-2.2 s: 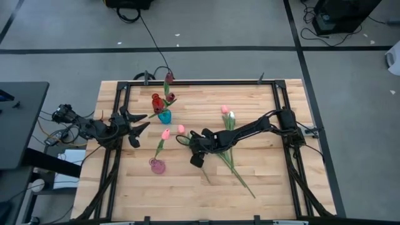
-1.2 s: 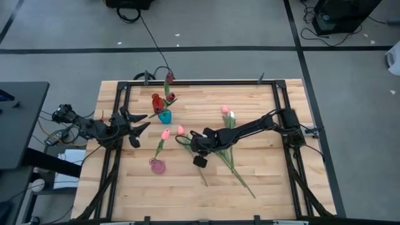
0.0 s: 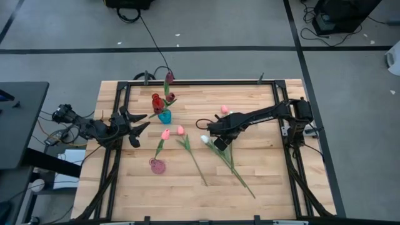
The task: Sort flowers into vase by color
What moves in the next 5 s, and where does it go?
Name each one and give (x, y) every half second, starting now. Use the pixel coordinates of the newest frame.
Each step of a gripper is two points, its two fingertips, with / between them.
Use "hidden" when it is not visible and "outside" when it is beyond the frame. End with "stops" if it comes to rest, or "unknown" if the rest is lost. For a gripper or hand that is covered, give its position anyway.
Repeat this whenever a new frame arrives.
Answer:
pink tulip: (227, 129) (227, 129) (217, 126) (191, 137) (161, 154) (145, 164) (143, 160) (141, 154) (157, 156) stops
robot's right gripper: (227, 139)/(231, 135) (228, 140)/(230, 137) (223, 134)/(223, 134) (190, 146)/(190, 146) (160, 163)/(160, 162) (146, 165)/(146, 165) (145, 161)/(145, 160) (147, 156)/(147, 156) (160, 165)/(159, 157) (187, 159)/(190, 152) (191, 156)/(193, 150)

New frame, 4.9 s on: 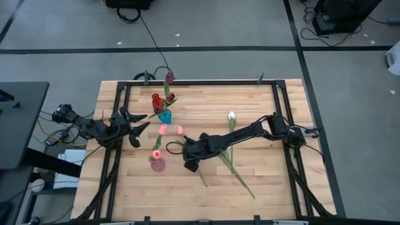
pink tulip: (189, 149) (188, 151) (189, 150) (190, 146) (192, 140) (194, 134) (165, 159) (149, 172) (139, 182) (132, 167) (146, 154)
pink tulip: (156, 155) (156, 155) (156, 155) (156, 155) (156, 155) (156, 155) (156, 155) (156, 155) (156, 156) (155, 151) (156, 147)
robot's right gripper: (191, 156)/(194, 150) (188, 156)/(191, 152) (190, 158)/(192, 154) (197, 154)/(197, 154) (200, 150)/(200, 150) (198, 139)/(198, 139) (168, 165)/(168, 164) (152, 174)/(152, 174) (144, 173)/(144, 173) (142, 162)/(142, 161) (150, 160)/(149, 152)

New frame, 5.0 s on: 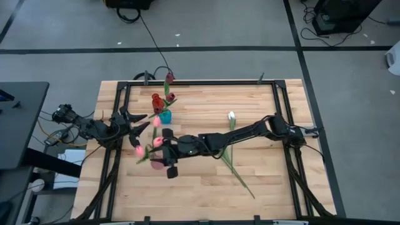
white tulip: (232, 134) (232, 134) (232, 134) (232, 134) (232, 134) (231, 135) (212, 111) (188, 79) (170, 61) (156, 64) (153, 70)
robot's left gripper: (147, 115)/(150, 122) (147, 115)/(150, 122) (147, 115)/(150, 122) (147, 115)/(150, 122) (147, 115)/(150, 122) (147, 116)/(150, 122) (147, 115)/(150, 122) (143, 109)/(147, 115) stops
robot's right gripper: (150, 160)/(149, 152) (165, 170)/(164, 162) (198, 161)/(199, 154) (230, 152)/(232, 148) (231, 137)/(234, 135) (230, 138)/(233, 135) (208, 118)/(208, 118) (194, 77)/(194, 77) (169, 63)/(169, 63) (156, 67)/(156, 67) (151, 71)/(151, 71)

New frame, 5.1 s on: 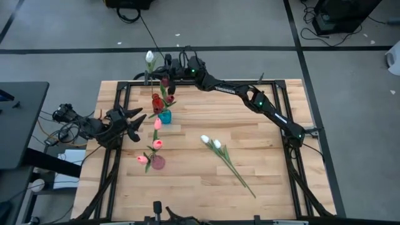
white tulip: (151, 72) (155, 75) (159, 79) (162, 81) stops
robot's left gripper: (142, 109)/(146, 115) (143, 110)/(147, 116) (143, 109)/(146, 115) (143, 110)/(147, 116) (141, 103)/(146, 107) (142, 96)/(147, 100) (146, 100)/(151, 105) (149, 103)/(154, 108) stops
robot's right gripper: (150, 73)/(150, 73) (152, 74)/(152, 74) (155, 86)/(155, 83) (167, 86)/(167, 80) (184, 84)/(184, 78) (187, 75)/(188, 69) (189, 102)/(190, 96) (177, 119)/(177, 111) (164, 121)/(167, 108) stops

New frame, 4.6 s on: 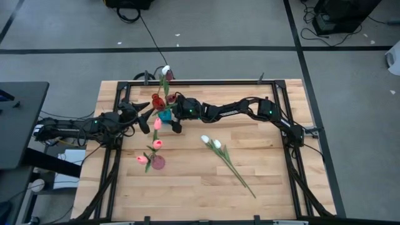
pink tulip: (156, 137) (156, 137) (159, 145) (154, 139) (154, 136) (156, 137) stops
blue vase: (165, 115) (165, 116) (165, 114) (165, 109) (165, 107) (166, 106) (166, 106) (166, 106) (169, 106) (177, 108) (179, 110)
dark purple tulip: (166, 89) (165, 90) (168, 128) (162, 123) (164, 130) (167, 143) (169, 148) (169, 148) (169, 149) (171, 153) (171, 154)
dark purple tulip: (169, 104) (169, 105) (173, 132) (168, 145) (169, 147) (173, 147) (174, 147) (174, 147) (176, 148) (179, 153) (179, 154)
dark purple tulip: (161, 109) (160, 113) (170, 136) (160, 129) (162, 135) (169, 147) (172, 152) (172, 152) (173, 153) (175, 157) (175, 158)
robot's left gripper: (150, 103)/(154, 109) (150, 104)/(155, 110) (150, 104)/(155, 109) (150, 104)/(155, 109) (150, 104)/(155, 109) (152, 106)/(156, 112) (156, 112)/(161, 116) (159, 113)/(164, 117) (168, 114)/(172, 117) (176, 116)/(179, 121) (174, 117)/(177, 123)
robot's right gripper: (162, 121)/(165, 108) (163, 119)/(166, 106) (163, 121)/(166, 106) (163, 117)/(166, 105) (171, 118)/(171, 106) (171, 116)/(171, 103) (173, 112)/(174, 99) (180, 115)/(181, 102) (179, 120)/(179, 107) (181, 117)/(183, 104) (179, 119)/(180, 106)

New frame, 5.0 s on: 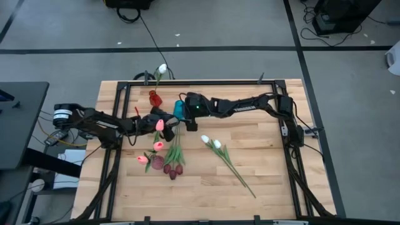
blue vase: (179, 110) (175, 110) (171, 109) (172, 109) (173, 109) (174, 109) (181, 108) (179, 106) (181, 107) (182, 109) (189, 111)
dark purple tulip: (171, 154) (170, 154) (169, 154) (169, 154) (169, 154) (169, 154) (172, 154) (171, 154) (172, 154) (173, 154) (187, 157)
dark purple tulip: (179, 154) (177, 153) (176, 153) (176, 153) (176, 153) (177, 153) (181, 153) (181, 153) (181, 153) (181, 154) (195, 156)
dark purple tulip: (175, 158) (174, 158) (173, 158) (173, 158) (173, 158) (174, 158) (176, 157) (176, 157) (177, 157) (177, 157) (191, 160)
robot's left gripper: (174, 117)/(177, 123) (166, 110)/(170, 115) (159, 108)/(163, 112) (156, 111)/(161, 115) (159, 107)/(165, 110) (163, 108)/(169, 111) (172, 111)/(176, 115) (166, 113)/(171, 117) (166, 114)/(171, 118) (167, 115)/(171, 119) (168, 117)/(172, 121)
robot's right gripper: (179, 119)/(180, 106) (184, 114)/(179, 101) (177, 114)/(172, 102) (176, 114)/(171, 103) (180, 116)/(175, 105) (183, 115)/(178, 106) (186, 112)/(182, 103) (175, 103)/(179, 93) (168, 105)/(174, 96) (174, 110)/(182, 102) (180, 116)/(186, 108)

